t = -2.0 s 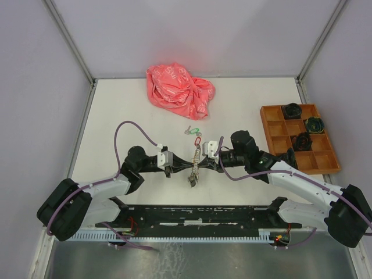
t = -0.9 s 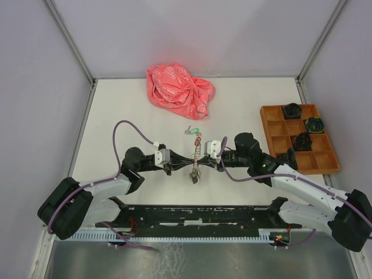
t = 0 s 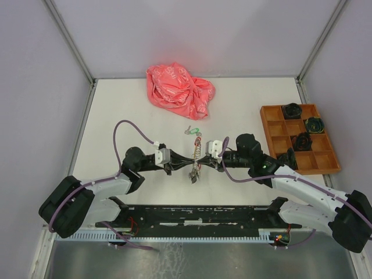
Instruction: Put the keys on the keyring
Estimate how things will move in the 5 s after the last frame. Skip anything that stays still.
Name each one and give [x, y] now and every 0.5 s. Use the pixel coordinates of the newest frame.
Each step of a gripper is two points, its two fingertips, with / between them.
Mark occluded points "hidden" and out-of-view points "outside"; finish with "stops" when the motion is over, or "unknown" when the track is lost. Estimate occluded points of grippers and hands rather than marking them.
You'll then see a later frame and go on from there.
robot's right gripper: [197, 162]/[197, 162] [195, 161]/[195, 161] [196, 161]/[196, 161] [195, 161]/[195, 160] [200, 162]/[200, 155] [199, 163]/[199, 159] [198, 161]/[198, 161] [198, 161]/[198, 161] [198, 162]/[198, 162] [200, 160]/[200, 160] [198, 158]/[198, 155]

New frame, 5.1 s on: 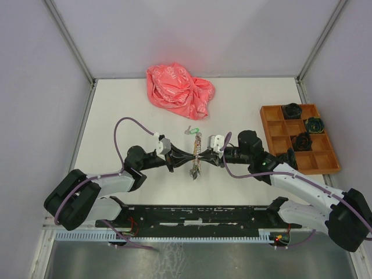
large keyring with tagged keys: [196, 157] [196, 158] [199, 162] [200, 163] stops
key with red tag: [197, 163] [197, 164] [200, 168] [201, 170] stops
robot's left gripper: [195, 156]/[195, 156] [195, 157]/[195, 157] [195, 157]/[196, 161] [197, 159]/[198, 166] [199, 162]/[199, 168] [200, 164]/[199, 169] [201, 167]/[201, 167] [201, 166]/[201, 166] [200, 164]/[200, 164] [199, 160]/[199, 160] [197, 161]/[198, 166]
robot's right gripper: [198, 158]/[198, 156] [198, 159]/[198, 159] [200, 160]/[200, 160] [203, 163]/[203, 163] [203, 164]/[203, 164] [202, 165]/[202, 165] [201, 165]/[201, 165] [205, 166]/[205, 166] [203, 168]/[203, 168] [200, 165]/[200, 165] [203, 164]/[203, 164]

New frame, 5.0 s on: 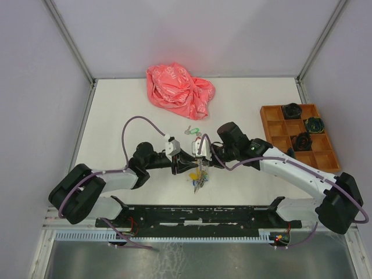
robot's left gripper: [197, 160]/[198, 165] [201, 163]/[201, 169] [201, 165]/[201, 170] [202, 167]/[202, 167] [202, 166]/[202, 166] [200, 162]/[200, 162] [200, 157]/[200, 157] [198, 162]/[198, 167] [199, 166]/[199, 172] [201, 167]/[201, 172] [202, 170]/[202, 170]

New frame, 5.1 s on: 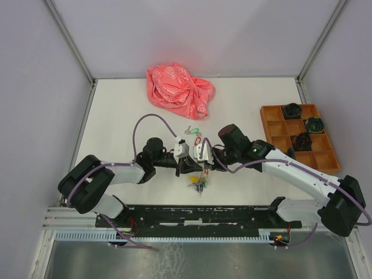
large keyring with tagged keys: [202, 169] [201, 168] [201, 168] [201, 168] [200, 168] [200, 167] [199, 165] [191, 162] [181, 158] [178, 155] [178, 155]
key with red tag: [205, 173] [205, 170] [204, 170] [204, 171] [203, 171] [202, 170] [201, 169] [194, 164] [185, 158] [178, 152] [178, 152]
robot's left gripper: [202, 169]/[202, 169] [202, 166]/[202, 166] [202, 166]/[202, 166] [202, 166]/[202, 166] [202, 165]/[202, 165] [201, 162]/[201, 162] [201, 160]/[201, 160] [190, 154]/[190, 154] [173, 151]/[174, 151] [154, 145]/[169, 147] [135, 139]/[152, 140]
robot's right gripper: [205, 167]/[205, 167] [208, 169]/[208, 169] [207, 169]/[207, 163] [203, 168]/[203, 162] [202, 164]/[202, 164] [204, 164]/[204, 164] [203, 168]/[204, 163] [210, 169]/[220, 152] [219, 149]/[237, 140] [235, 151]/[256, 146] [244, 152]/[265, 148]

